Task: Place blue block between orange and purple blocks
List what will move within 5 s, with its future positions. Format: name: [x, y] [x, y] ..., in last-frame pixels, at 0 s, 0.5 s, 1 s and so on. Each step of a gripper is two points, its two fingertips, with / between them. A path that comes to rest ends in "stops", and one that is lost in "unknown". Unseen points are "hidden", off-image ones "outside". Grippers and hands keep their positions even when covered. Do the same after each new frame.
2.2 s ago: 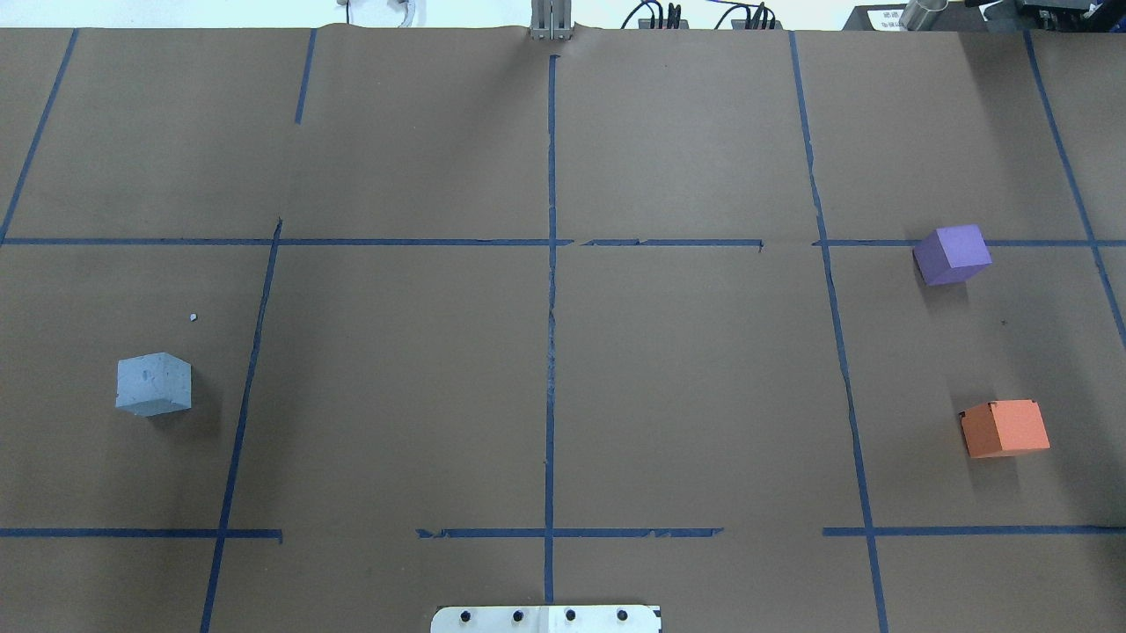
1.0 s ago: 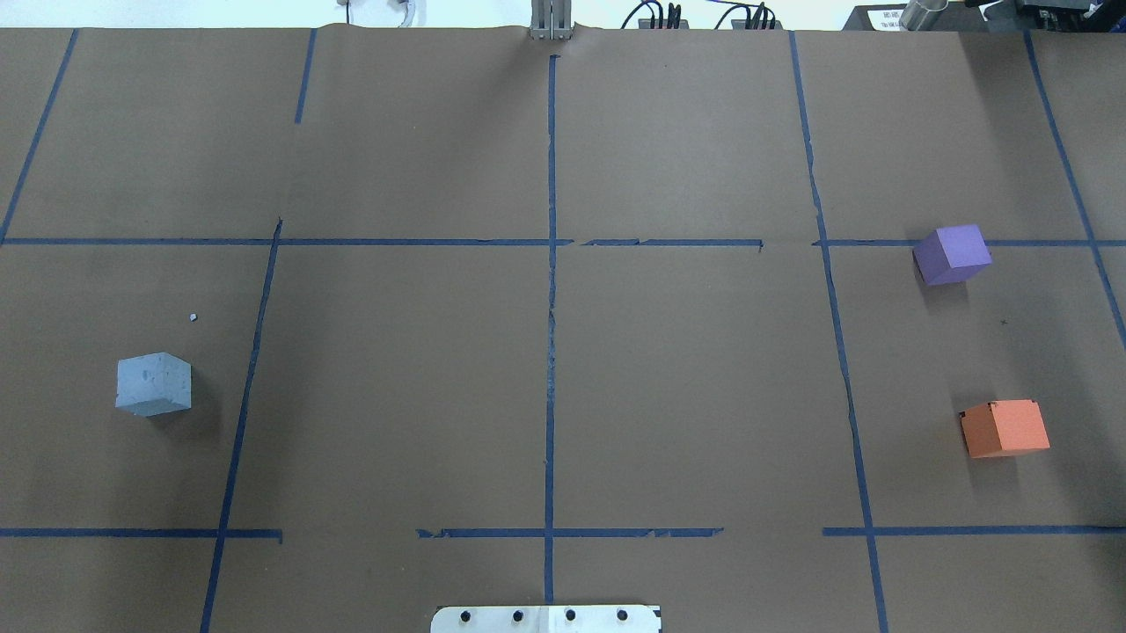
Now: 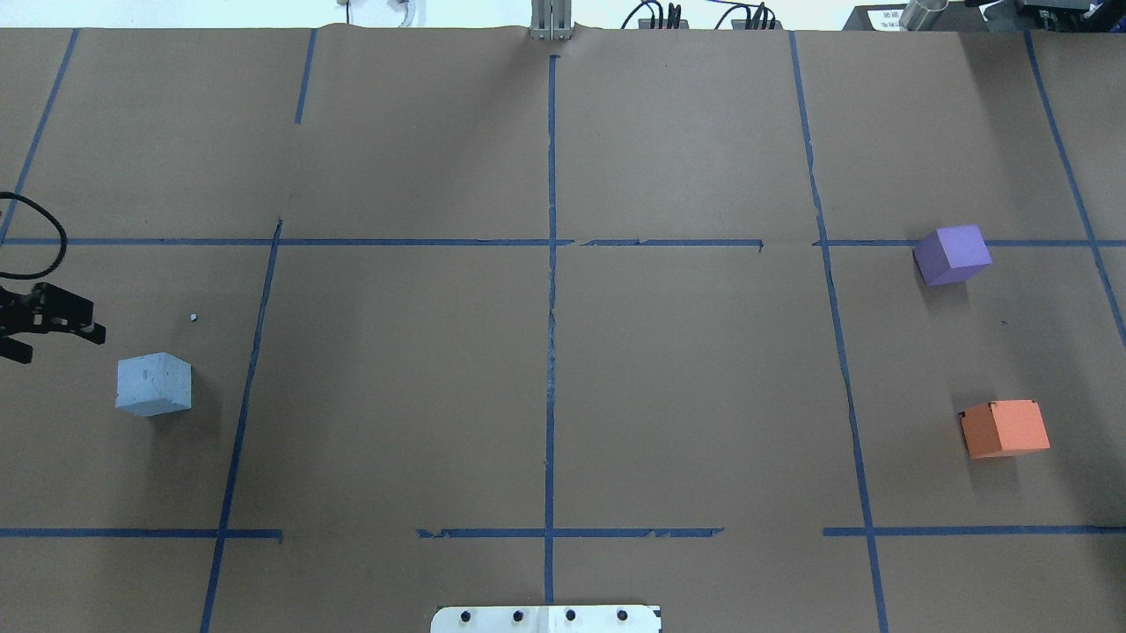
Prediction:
light blue block: [153, 383] [161, 380] [216, 359] [272, 338] [369, 334] [474, 334] [554, 334] stops
robot's left gripper: [31, 354]/[100, 337] [93, 389]/[161, 374] [134, 403]/[199, 391] [238, 363]/[277, 357] [437, 352]/[478, 352] [534, 348]/[569, 353] [533, 348]/[577, 355] [529, 313]/[597, 312] [418, 287]/[490, 278] [262, 298]/[337, 284] [250, 301]/[325, 286]
robot's right gripper: outside outside outside outside outside outside outside [985, 249]/[1046, 246] [718, 276]/[789, 281] [576, 306]/[644, 313] [535, 308]/[602, 314]

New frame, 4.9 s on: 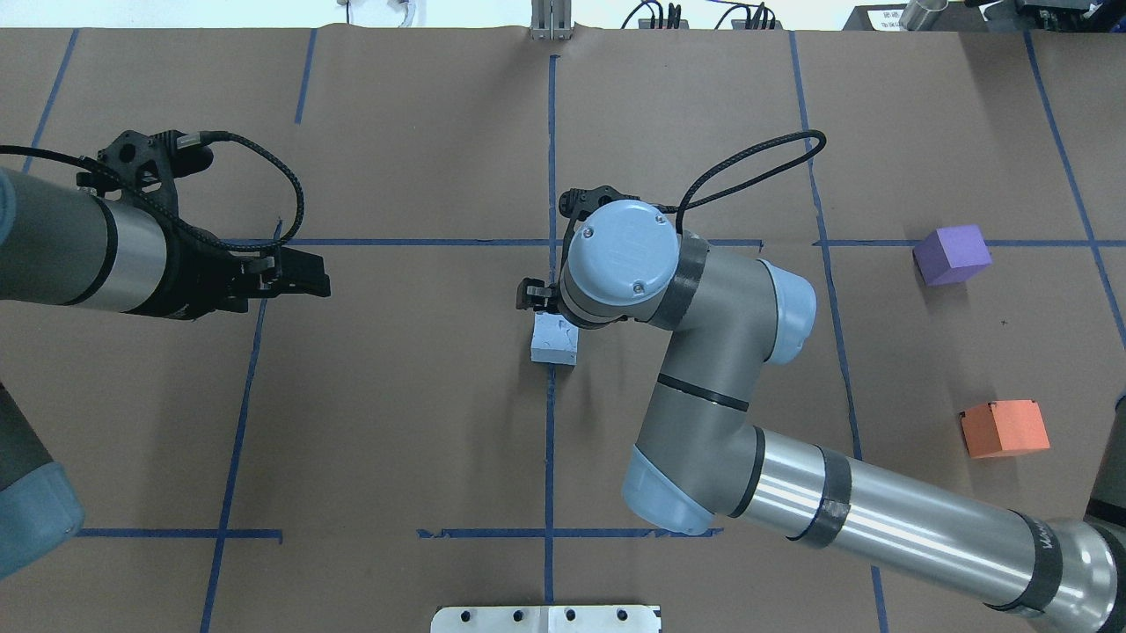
light blue block: [554, 334] [554, 334] [622, 324] [743, 306] [864, 287] [934, 296] [979, 317] [979, 320] [972, 323] stops
robot's right gripper: [543, 307]/[610, 313] [525, 316]/[589, 323] [540, 326]/[584, 330] [603, 311]/[641, 314] [805, 275]/[843, 272] [937, 293]/[974, 286] [954, 312]/[990, 307] [954, 316]/[990, 311] [944, 318]/[984, 311] [932, 312]/[996, 300] [1015, 271]/[1089, 262]

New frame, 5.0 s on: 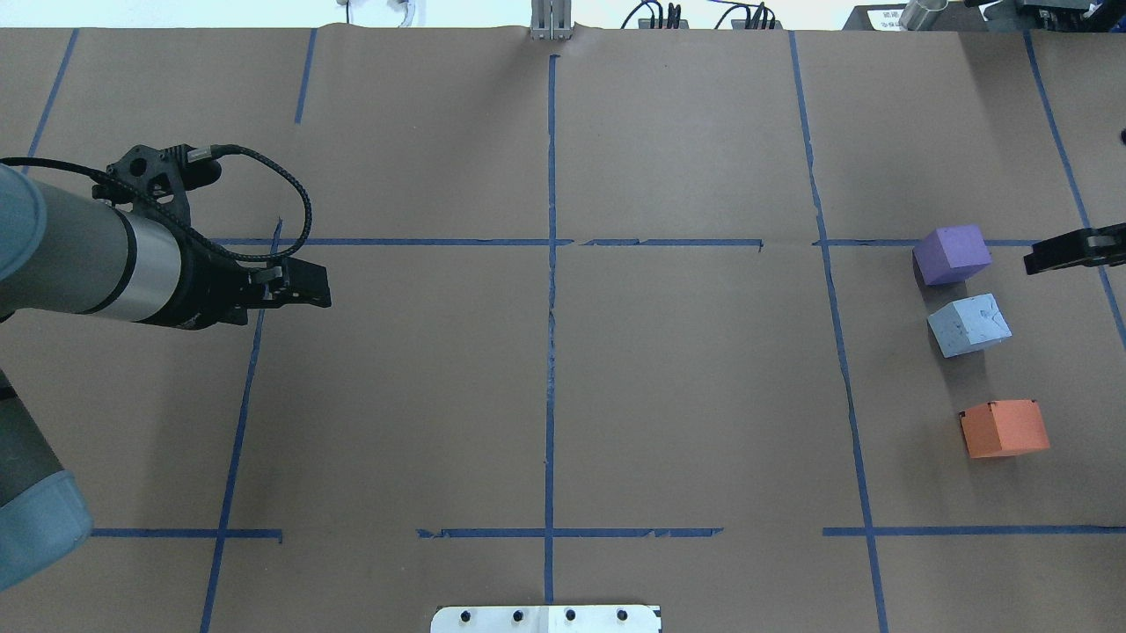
robot's left gripper: [249, 313]/[325, 297] [194, 315]/[275, 320] [39, 278]/[119, 304] outside outside outside outside outside outside stops
robot's right gripper: [1026, 267]/[1102, 258] outside outside outside outside outside outside outside outside outside outside

